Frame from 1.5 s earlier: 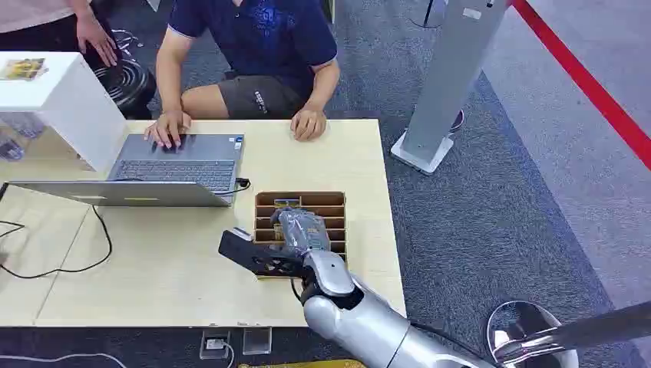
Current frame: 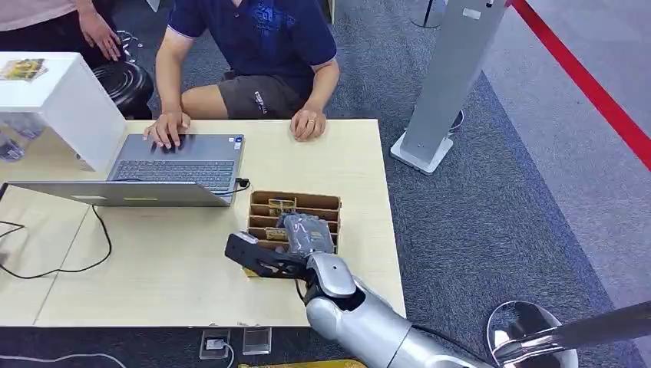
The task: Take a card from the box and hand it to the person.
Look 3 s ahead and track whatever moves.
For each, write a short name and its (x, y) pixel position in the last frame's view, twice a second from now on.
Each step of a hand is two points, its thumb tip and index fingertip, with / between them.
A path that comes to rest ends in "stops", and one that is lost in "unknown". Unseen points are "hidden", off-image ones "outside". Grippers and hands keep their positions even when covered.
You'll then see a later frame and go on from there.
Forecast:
yellow printed card: (278, 234) (273, 238) (269, 241) (272, 233) (279, 217) (287, 185) (297, 128)
robot hand: (285, 238)/(279, 223) (280, 241)/(276, 228) (275, 244)/(274, 233) (278, 236)/(277, 226) (284, 221)/(284, 210) (293, 189)/(293, 179) (307, 133)/(307, 123)
seated person's right hand (as seen in image): (292, 128)/(297, 137) (292, 128)/(297, 138) (293, 128)/(297, 138) (291, 124)/(294, 134) (287, 118)/(290, 126) (286, 116)/(283, 124) (290, 123)/(272, 132)

